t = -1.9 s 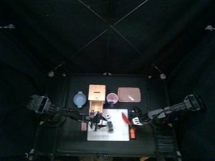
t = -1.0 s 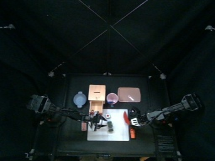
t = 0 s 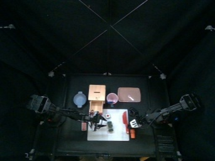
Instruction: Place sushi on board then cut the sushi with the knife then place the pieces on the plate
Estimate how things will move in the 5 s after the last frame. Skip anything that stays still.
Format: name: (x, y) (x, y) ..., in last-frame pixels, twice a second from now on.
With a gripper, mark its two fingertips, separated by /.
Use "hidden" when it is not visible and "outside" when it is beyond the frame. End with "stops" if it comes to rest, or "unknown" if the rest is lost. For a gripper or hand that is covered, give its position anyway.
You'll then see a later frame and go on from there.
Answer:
white sushi piece with red centre: (108, 116) (108, 116) (108, 116) (108, 116) (108, 116) (108, 116) (108, 116) (113, 115) (120, 112) (121, 105) (123, 98)
left gripper: (107, 121)/(107, 126) (108, 119)/(107, 125) (106, 117)/(105, 122) (104, 115)/(104, 120) (103, 114)/(103, 118) stops
right gripper: (128, 124)/(128, 128) (121, 118)/(120, 123) (115, 116)/(114, 121) (109, 114)/(109, 119) (106, 114)/(106, 119) (106, 114)/(106, 118) (106, 114)/(107, 118) (112, 113)/(112, 117) (119, 110)/(118, 114) (121, 102)/(119, 107) (123, 95)/(121, 99)

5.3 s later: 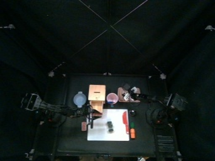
dark green sushi piece: (110, 123) (110, 123) (110, 123) (110, 123) (110, 123) (110, 123) (110, 122) (110, 121) (115, 114) (125, 100) (129, 92)
right gripper: (124, 90)/(122, 94) (119, 105)/(118, 112) (112, 118)/(112, 125) (109, 121)/(109, 127) (109, 121)/(109, 126) (109, 121)/(109, 126) (109, 120)/(109, 124) (110, 119)/(110, 123) (115, 113)/(114, 116) (126, 99)/(124, 102) (130, 91)/(127, 93)

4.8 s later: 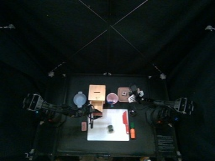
dark green sushi piece: (110, 127) (110, 127) (110, 127) (110, 127) (110, 127) (110, 127) (112, 124) (117, 116) (126, 101) (129, 96) (129, 96)
right gripper: (130, 92)/(128, 94) (129, 90)/(125, 94) (126, 95)/(121, 101) (118, 109)/(116, 114) (111, 123)/(111, 128) (110, 124)/(110, 128) (111, 123)/(111, 126) (116, 114)/(116, 118) (126, 100)/(124, 103) (130, 95)/(127, 97) (126, 101)/(123, 105)

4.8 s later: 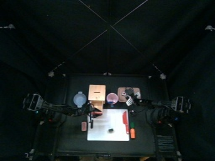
dark green sushi piece: (111, 130) (111, 130) (111, 130) (111, 130) (114, 123) (124, 105) (131, 95) stops
right gripper: (130, 94)/(126, 97) (121, 111)/(119, 116) (113, 125)/(113, 131) (110, 128)/(110, 132) (113, 121)/(113, 125) (124, 103)/(123, 106) (132, 93)/(129, 96) (133, 92)/(130, 95) (133, 91)/(128, 96) (124, 101)/(121, 107) (124, 112)/(125, 122)

